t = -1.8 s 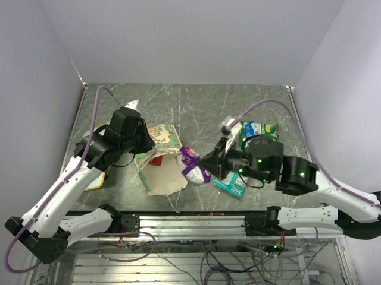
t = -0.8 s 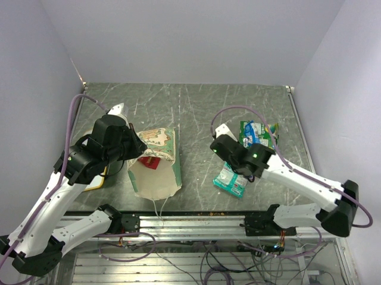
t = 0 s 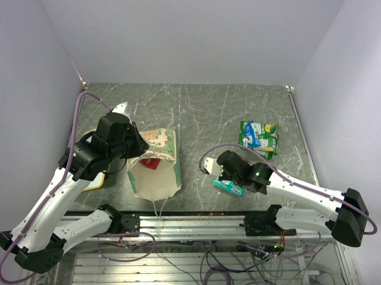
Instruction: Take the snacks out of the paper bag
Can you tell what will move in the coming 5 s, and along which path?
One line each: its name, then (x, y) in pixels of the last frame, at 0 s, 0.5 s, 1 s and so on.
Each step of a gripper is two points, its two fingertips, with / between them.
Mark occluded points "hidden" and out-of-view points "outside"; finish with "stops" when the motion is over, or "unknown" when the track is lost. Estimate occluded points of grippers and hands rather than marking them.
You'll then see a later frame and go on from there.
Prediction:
green paper bag: (155, 163) (155, 163) (156, 163) (157, 163) (159, 163) (160, 161) (160, 158) (160, 157) (159, 157) (157, 156) (153, 156)
robot's left gripper: (149, 145)/(149, 145) (151, 144)/(151, 144) (153, 145)/(153, 145) (160, 144)/(160, 144) (168, 143)/(168, 143) (174, 140)/(174, 140) (176, 138)/(176, 138) (174, 143)/(174, 143) (175, 147)/(175, 147) (178, 143)/(178, 143) (178, 145)/(178, 145)
robot's right gripper: (233, 166)/(233, 165) (232, 178)/(232, 175) (230, 188)/(230, 178) (213, 176)/(217, 159) (177, 181)/(178, 171) (164, 176)/(167, 170) (157, 170)/(163, 160) (158, 166)/(167, 154) (150, 171)/(159, 157) (143, 161)/(154, 147) (140, 168)/(151, 151)

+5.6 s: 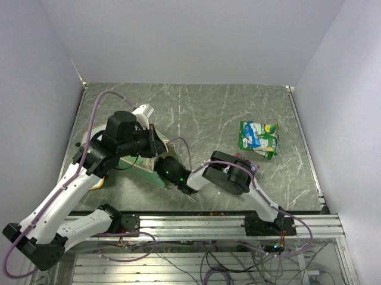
green paper bag: (147, 156) (150, 154) (154, 154) (157, 153) (160, 153) (160, 152) (161, 151) (161, 151) (160, 150) (165, 147) (185, 145)
small red snack packet: hidden hidden hidden (168, 163) (184, 169) (203, 161) hidden hidden hidden (236, 172) (236, 172)
robot's left gripper: (169, 149)/(169, 149) (164, 151)/(164, 151) (168, 152)/(168, 152) (169, 150)/(169, 150) (173, 143)/(173, 143) (172, 135)/(172, 135) (172, 135)/(172, 135) (172, 135)/(172, 135) (174, 133)/(174, 133) (180, 122)/(180, 122) (183, 100)/(183, 100)
robot's right gripper: (145, 162)/(147, 159) (160, 155)/(161, 154) (167, 156)/(167, 155) (171, 166)/(171, 165) (190, 172)/(191, 170) (223, 161)/(224, 161) (241, 169)/(243, 169) (237, 171)/(239, 170) (227, 170)/(243, 169) (215, 134)/(240, 134) (213, 101)/(241, 104)

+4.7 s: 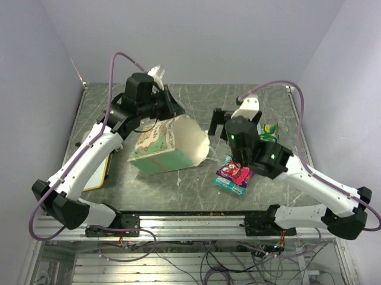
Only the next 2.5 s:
green paper bag: (169, 145) (199, 144) stops
robot's left gripper: (185, 111)/(185, 111) (176, 117)/(176, 117) (167, 131)/(172, 129) (150, 130)/(169, 124) (103, 76)/(128, 70) (65, 63)/(92, 56)
robot's right gripper: (213, 117)/(240, 119) (216, 100)/(244, 103) (216, 100)/(244, 103) (212, 100)/(240, 102) (231, 78)/(262, 80) (246, 58)/(279, 64)

